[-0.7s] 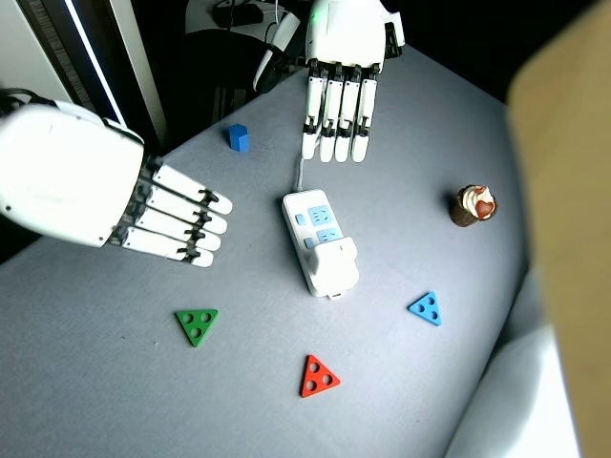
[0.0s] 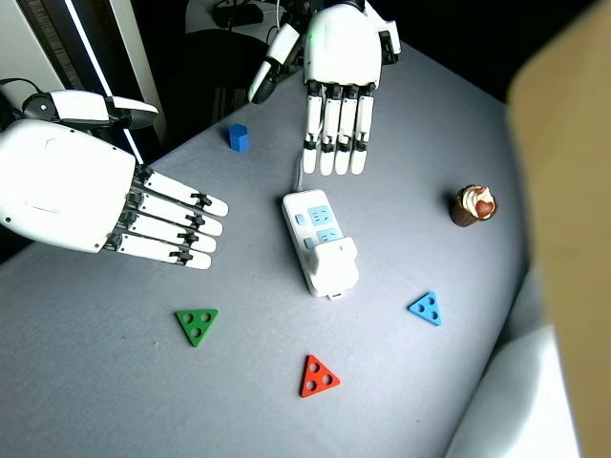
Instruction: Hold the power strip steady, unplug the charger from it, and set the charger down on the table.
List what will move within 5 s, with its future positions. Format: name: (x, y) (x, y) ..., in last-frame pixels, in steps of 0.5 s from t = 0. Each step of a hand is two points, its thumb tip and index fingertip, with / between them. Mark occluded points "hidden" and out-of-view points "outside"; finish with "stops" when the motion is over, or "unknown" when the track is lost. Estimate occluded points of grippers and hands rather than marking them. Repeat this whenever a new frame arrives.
left robot hand: (155, 114)/(225, 210) (164, 123)/(231, 221) (174, 130)/(240, 230) (188, 142)/(259, 238) (189, 198)/(276, 252) (177, 210)/(275, 240) (180, 216)/(270, 242) (185, 219)/(271, 248) (198, 227)/(291, 268) (211, 234)/(312, 288) (241, 239)/(334, 291)
right robot hand: (253, 100)/(308, 171) (248, 125)/(298, 194) (242, 147)/(289, 215) (237, 159)/(282, 226) (237, 162)/(282, 228) (236, 165)/(282, 229) (237, 163)/(282, 227) (238, 160)/(283, 226) stops

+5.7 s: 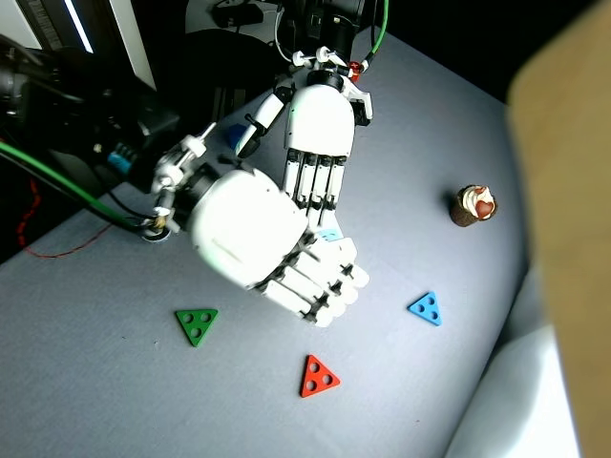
white charger: (334, 260) (334, 260) (334, 260) (334, 260) hidden hidden (300, 284) (262, 287) (282, 306) (293, 312) (298, 314)
left robot hand: (301, 241)/(366, 280) (312, 248)/(370, 285) (322, 250)/(383, 287) (317, 253)/(374, 290) (317, 258)/(352, 277) (303, 266)/(344, 280) (289, 274)/(336, 284) (245, 285)/(294, 279) (239, 263)/(306, 252) (208, 223)/(289, 211) (169, 181)/(262, 166)
right robot hand: (240, 156)/(284, 222) (239, 156)/(284, 222) (240, 156)/(284, 222) (241, 155)/(284, 221) (241, 155)/(284, 221) (241, 155)/(284, 221) (242, 155)/(285, 221) (242, 155)/(286, 220) (242, 155)/(286, 220) (247, 146)/(296, 214) (253, 135)/(308, 205)

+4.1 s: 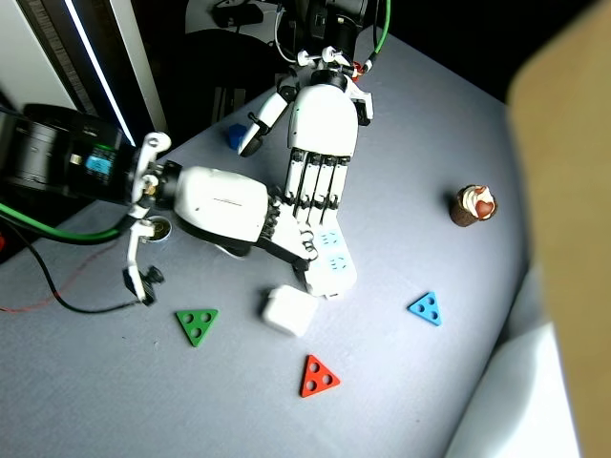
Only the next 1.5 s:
white charger: (289, 310) (294, 312) (299, 314) (305, 316)
left robot hand: (240, 257)/(311, 246) (200, 215)/(284, 202) (161, 173)/(256, 157) (122, 131)/(229, 113)
right robot hand: (242, 155)/(286, 220) (248, 143)/(298, 212) (254, 132)/(310, 203) (261, 121)/(322, 195)

